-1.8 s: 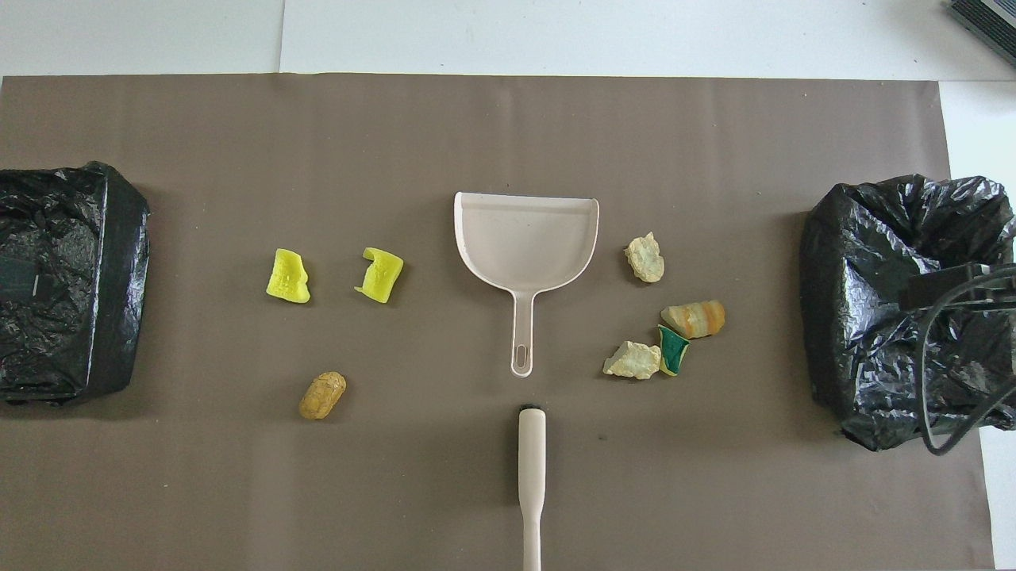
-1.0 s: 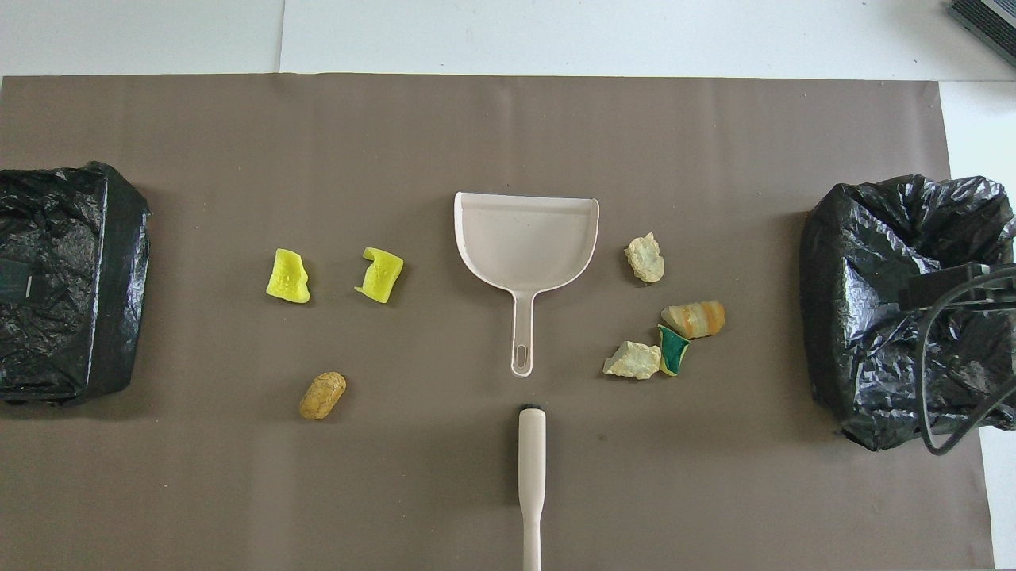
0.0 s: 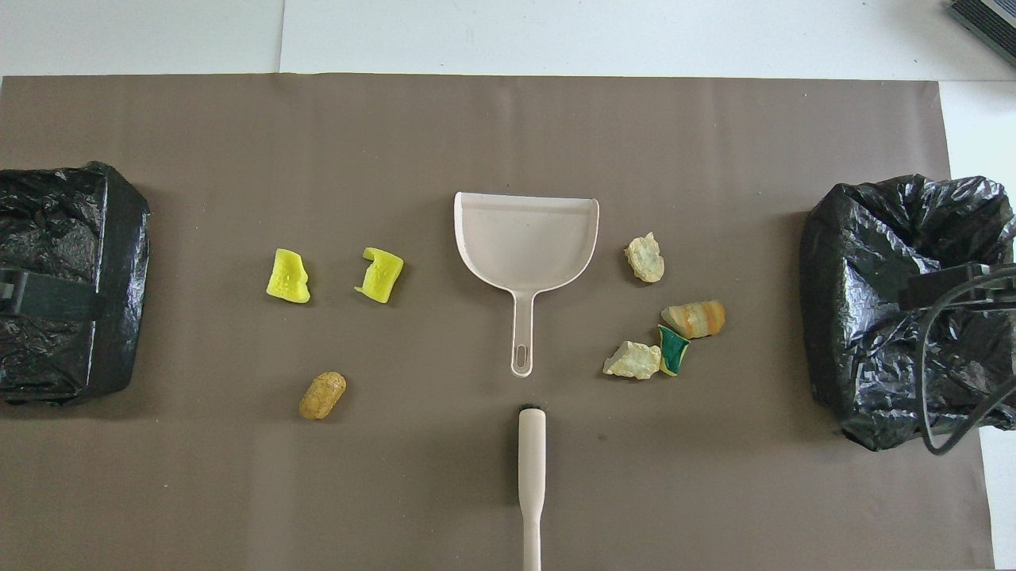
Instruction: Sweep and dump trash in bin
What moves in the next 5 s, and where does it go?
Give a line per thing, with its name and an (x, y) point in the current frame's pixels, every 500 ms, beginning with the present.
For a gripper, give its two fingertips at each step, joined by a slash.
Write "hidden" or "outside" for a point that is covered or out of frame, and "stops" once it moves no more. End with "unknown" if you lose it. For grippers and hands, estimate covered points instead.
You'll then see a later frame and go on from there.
beige hand brush: (532, 498) (532, 498) (532, 498) (532, 498) (532, 498) (532, 498) (532, 498) (530, 498) (476, 489) (379, 451) (335, 467)
robot's left gripper: (93, 306)/outside (164, 332)/(58, 317) (320, 409)/(224, 389) (471, 485)/(389, 472) (552, 526)/(482, 516) (557, 545)/(495, 535) (558, 561)/(502, 555) (538, 555)/(521, 554) (486, 546)/(469, 545) (381, 492)/(362, 494) (343, 493)/(326, 504)
robot's right gripper: (998, 297)/(906, 298) (999, 297)/(906, 298) (1000, 304)/(908, 305) (893, 310)/(820, 311) (776, 284)/(712, 282) (677, 261)/(617, 243) (596, 278)/(538, 257) (555, 303)/(498, 288) (542, 342)/(496, 333) (532, 346)/(512, 343) (558, 343)/(537, 343)

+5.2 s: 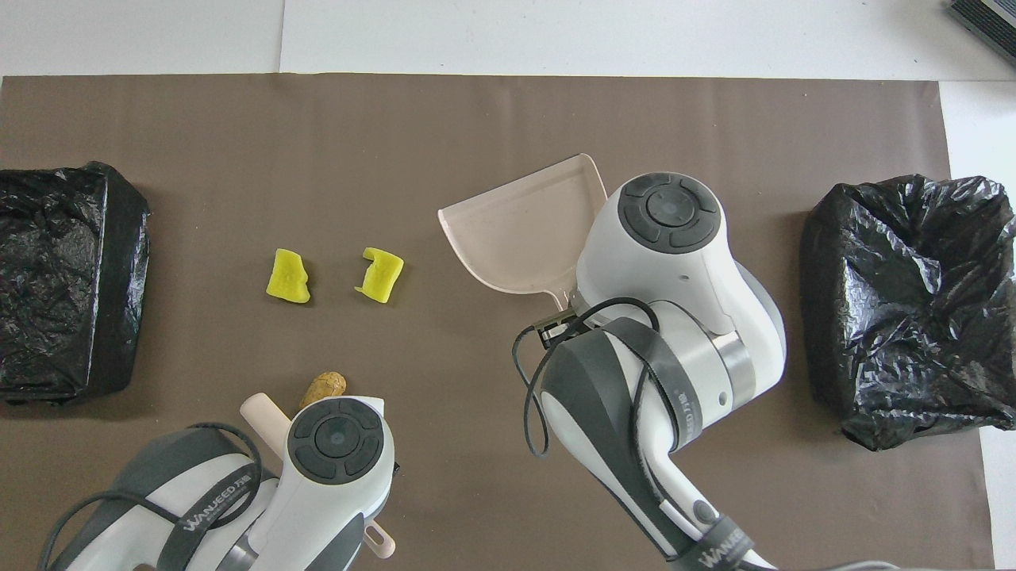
beige dustpan: (532, 243) (526, 300) (500, 322) (493, 325) stops
beige hand brush: (316, 474) (322, 465) (318, 419) (354, 398) (419, 409) (474, 400) (401, 345) (305, 286) (244, 257) (217, 253) (263, 283)
yellow sponge piece: (287, 276) (287, 276) (287, 276) (287, 276) (287, 276) (287, 276) (287, 276) (287, 276) (287, 276) (287, 276) (303, 293)
brown oval nugget: (322, 395) hidden (338, 373) (367, 353) (423, 329) (477, 289) stops
robot's left gripper: (359, 504)/(344, 518) (377, 473)/(367, 488) (375, 429)/(365, 444) (391, 422)/(378, 434) (448, 442)/(433, 451) (486, 448)/(469, 448) (412, 397)/(395, 397) (297, 341)/(279, 337) (199, 291)/(182, 284) (171, 288)/(155, 280) (235, 325)/(222, 316)
robot's right gripper: (594, 335)/(572, 343) (629, 343)/(620, 362) (597, 360)/(588, 379) (588, 371)/(577, 389) (588, 371)/(577, 389) (588, 372)/(577, 390) (585, 384)/(574, 401) stops

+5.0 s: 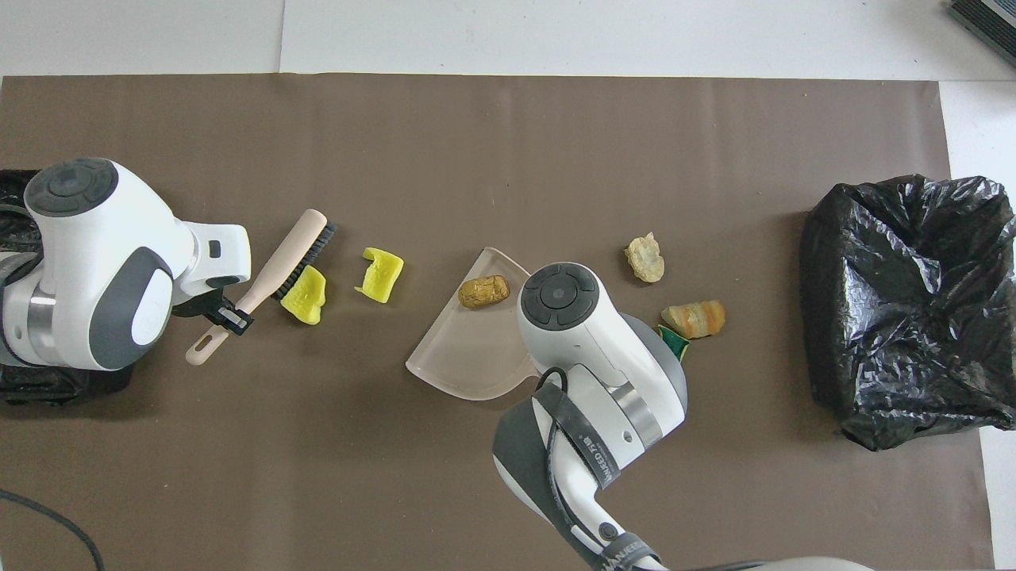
beige dustpan: (489, 330) (489, 330) (489, 330) (489, 330) (489, 330) (489, 330) (489, 330) (493, 327) (550, 287) (701, 213) (859, 214)
beige hand brush: (264, 284) (351, 324) (417, 358) (401, 345) (380, 329) (372, 334) (370, 336) (368, 331) (372, 330) (431, 389) (467, 467)
yellow sponge piece: (303, 293) (391, 336) (432, 368) (433, 360) (430, 350) (430, 349) (430, 349) (433, 346) (479, 300) (619, 224) (787, 227)
notched yellow sponge piece: (379, 274) (429, 302) (481, 340) (482, 340) (480, 337) (479, 336) (479, 336) (483, 333) (535, 290) (682, 217) (851, 223)
brown oval nugget: (483, 292) (483, 292) (502, 295) (503, 295) (503, 295) (503, 295) (503, 295) (509, 293) (564, 249) (718, 171) (883, 174)
robot's left gripper: (237, 325)/(223, 317) (325, 367)/(313, 357) (396, 403)/(383, 392) (379, 378)/(365, 369) (372, 372)/(356, 368) (364, 382)/(348, 378) (364, 381)/(348, 378) (365, 376)/(349, 374) (374, 374)/(357, 373) (437, 428)/(420, 427) (476, 534)/(458, 533)
robot's right gripper: (585, 384)/(574, 401) (585, 384)/(574, 401) (585, 384)/(574, 401) (586, 384)/(574, 401) (586, 385)/(574, 402) (586, 385)/(574, 402) (586, 385)/(574, 402) (588, 387)/(576, 404) (650, 350)/(637, 368) (803, 285)/(788, 302) (983, 312)/(972, 330)

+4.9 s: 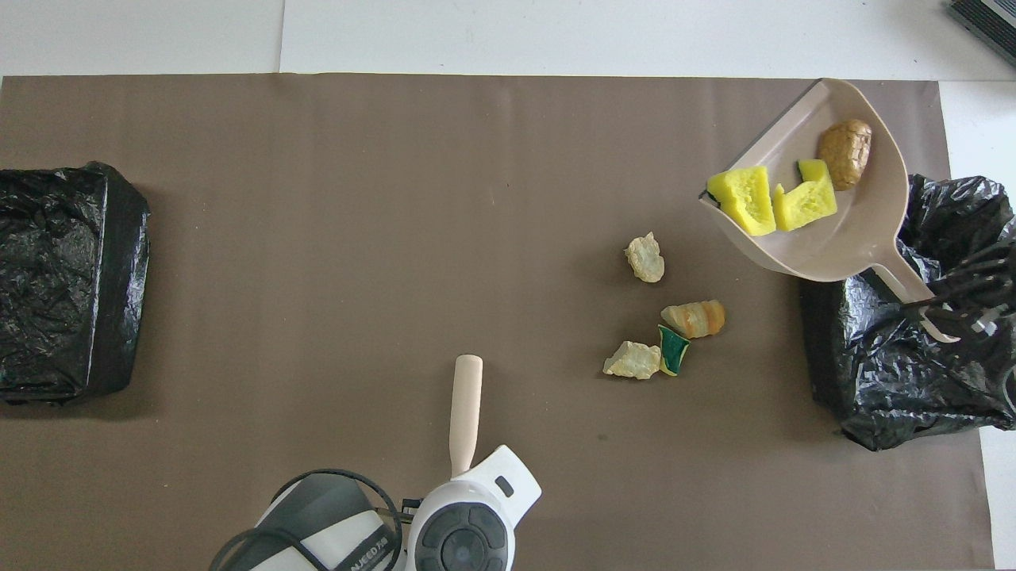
beige dustpan: (825, 195) (944, 262) (998, 285) (989, 298) (975, 314) (997, 311) (1012, 314) (918, 239) (726, 192) (596, 186) (508, 187)
beige hand brush: (462, 454) (481, 501) (484, 517) stops
yellow sponge piece: (743, 200) (901, 298) (969, 341) (959, 357) (922, 362) (914, 363) (914, 363) (914, 363) hidden (914, 363) (914, 363)
notched yellow sponge piece: (805, 197) (969, 291) hidden (1014, 285) (947, 308) (921, 316) (921, 316) (921, 316) hidden (921, 316) (921, 316)
brown oval nugget: (845, 152) (983, 229) hidden (994, 247) (895, 273) (894, 276) (894, 276) hidden hidden (894, 276) (894, 276)
robot's left gripper: (468, 509)/(450, 507) outside outside outside outside (503, 530)/(440, 520) (453, 402)/(384, 384) (333, 305)/(251, 280) (189, 297)/(99, 271) (142, 299)/(48, 280) (110, 297)/(15, 282)
robot's right gripper: (929, 296)/(917, 313) outside outside outside outside outside outside outside (816, 293)/(793, 306) (610, 287)/(588, 288) (483, 280)/(462, 274)

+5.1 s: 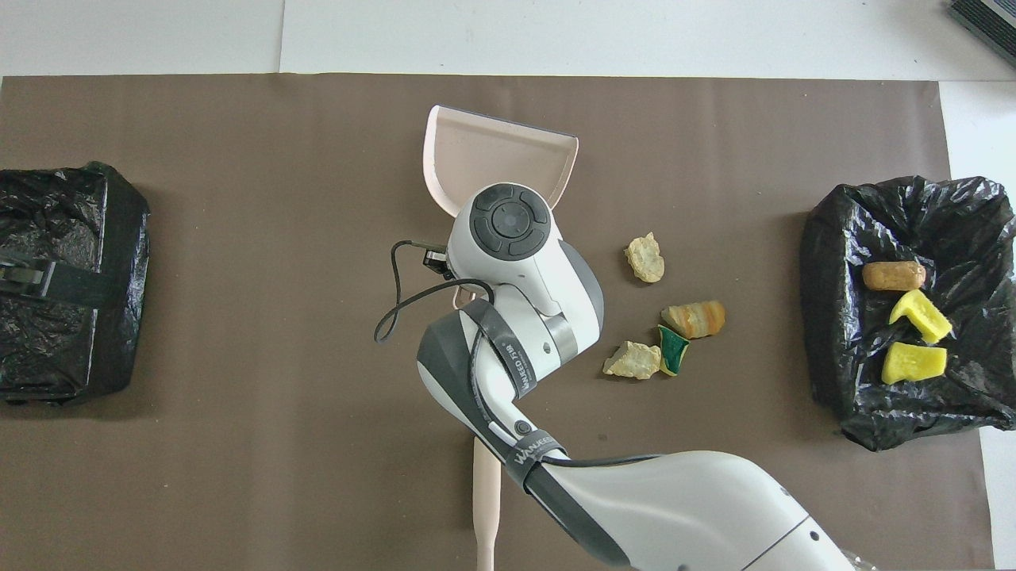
beige hand brush: (486, 514) (486, 514) (486, 514) (486, 514) (486, 514) (486, 514) (486, 514) (486, 514) (496, 518) (582, 471) (683, 412)
robot's left gripper: (110, 297)/(15, 282) (111, 303)/(16, 288) (110, 303)/(15, 289) (127, 267)/(31, 250) (255, 233)/(175, 208) (428, 240)/(360, 223) (501, 255)/(440, 247) (505, 270)/(448, 262) (512, 266)/(457, 261) (494, 255)/(474, 253) (482, 248)/(463, 245)
robot's right gripper: (478, 280)/(459, 274) (486, 291)/(462, 287) (526, 313)/(466, 303) (544, 402)/(476, 395) (530, 541)/(463, 534) outside outside outside outside outside/(556, 569) (678, 480)/(659, 477)

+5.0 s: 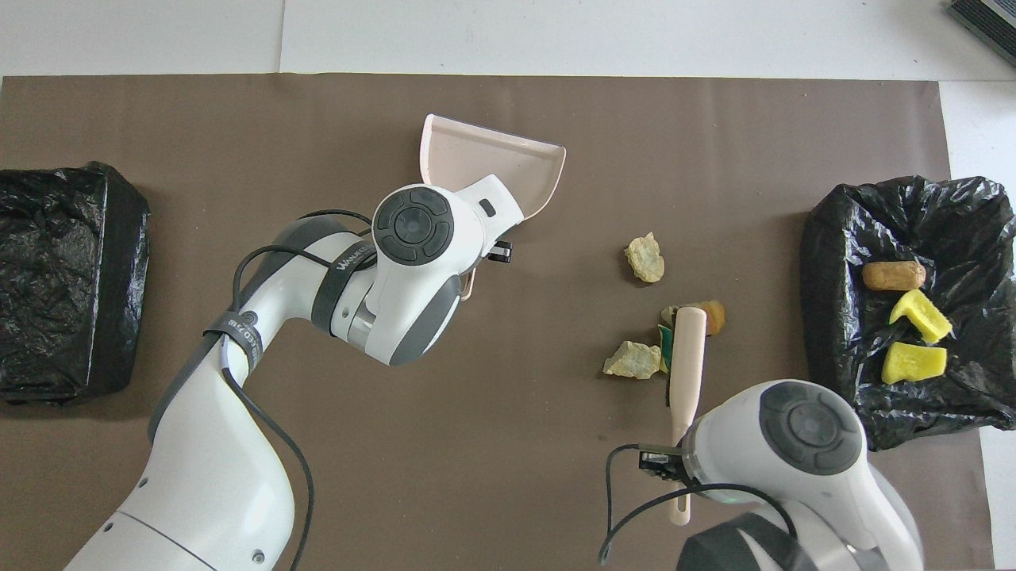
beige dustpan: (489, 189) (487, 207) (475, 247) (475, 270) (475, 313) (476, 331) (473, 335) (469, 335) (467, 329) (465, 323) (463, 320)
beige hand brush: (684, 411) (755, 375) (704, 371) (750, 367) (752, 399) (678, 422) (588, 426) (539, 422) (597, 386) (701, 313) (741, 266)
orange striped bread roll: (694, 319) (694, 319) (650, 329) (648, 330) (648, 330) (640, 328) (551, 326) (481, 318) (473, 312) (467, 307) (465, 305)
green and yellow sponge scrap: (671, 351) (671, 351) (666, 368) (665, 370) (665, 370) (649, 371) (562, 372) (495, 366) (491, 354) (489, 346) (487, 343)
pale bread chunk: (632, 360) (632, 360) (627, 369) (627, 370) (627, 370) (614, 370) (531, 368) (467, 367) (455, 365) (452, 359) (451, 357)
robot's left gripper: (482, 248)/(463, 245) (462, 274)/(443, 265) (427, 300)/(412, 288) (405, 296)/(401, 277) (405, 323)/(405, 304) (405, 340)/(405, 321) (403, 346)/(402, 326) (398, 349)/(398, 330) (392, 346)/(389, 327) stops
robot's right gripper: (680, 479)/(661, 475) (770, 428)/(753, 428) (723, 421)/(706, 424) (773, 422)/(753, 422) (768, 459)/(749, 458) (687, 479)/(669, 477) (595, 485)/(578, 484) (511, 488)/(496, 487) (616, 460)/(599, 464) (732, 373)/(715, 379) (758, 316)/(743, 324)

